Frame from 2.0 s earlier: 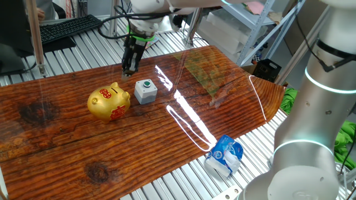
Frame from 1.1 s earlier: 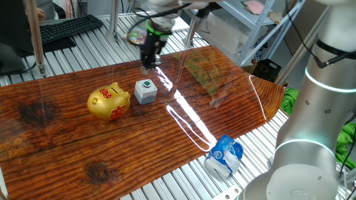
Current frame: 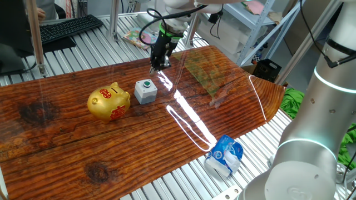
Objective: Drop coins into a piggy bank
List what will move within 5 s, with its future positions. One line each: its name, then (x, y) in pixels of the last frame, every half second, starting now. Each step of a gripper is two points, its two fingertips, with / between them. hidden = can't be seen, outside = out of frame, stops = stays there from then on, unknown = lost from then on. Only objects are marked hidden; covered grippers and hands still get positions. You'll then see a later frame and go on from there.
small silver coin: (152, 73) (148, 74) (140, 79) (135, 82) (132, 84) (131, 85) (130, 86) (128, 87) stops
gripper: (152, 74)/(152, 74) (146, 76)/(146, 76) (139, 79)/(139, 80) (134, 83)/(134, 83) (131, 85)/(131, 85) (130, 86)/(130, 86) (129, 87)/(129, 87) (127, 87)/(127, 88) stops

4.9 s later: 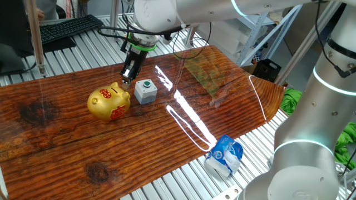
small silver coin: (126, 86) (126, 86) (126, 86) (126, 86) (126, 86) (124, 86) (119, 86) (116, 86) stops
gripper: (125, 87)/(125, 87) (125, 87)/(125, 87) (125, 87)/(125, 87) (125, 87)/(125, 87) (125, 87)/(125, 87) (124, 87)/(123, 87) (118, 87)/(118, 87) (116, 86)/(116, 86) stops

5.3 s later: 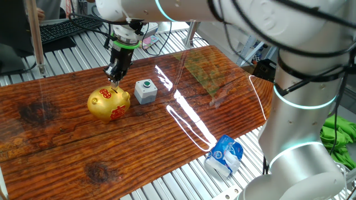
gripper: (114, 86)/(114, 86) (114, 85)/(114, 86) (114, 85)/(114, 85) (114, 85)/(114, 85) (113, 85)/(113, 86) (113, 85)/(113, 86) (114, 85)/(113, 86) (115, 82)/(111, 85) (114, 80)/(114, 80) (117, 78)/(117, 78) (122, 78)/(122, 78)

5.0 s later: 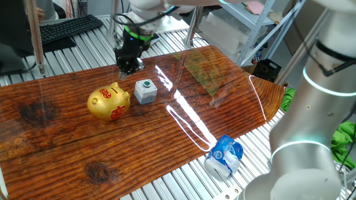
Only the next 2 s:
gripper: (122, 78)/(122, 78) (129, 79)/(129, 79) (133, 78)/(133, 78) (133, 75)/(133, 75) (134, 74)/(134, 74)

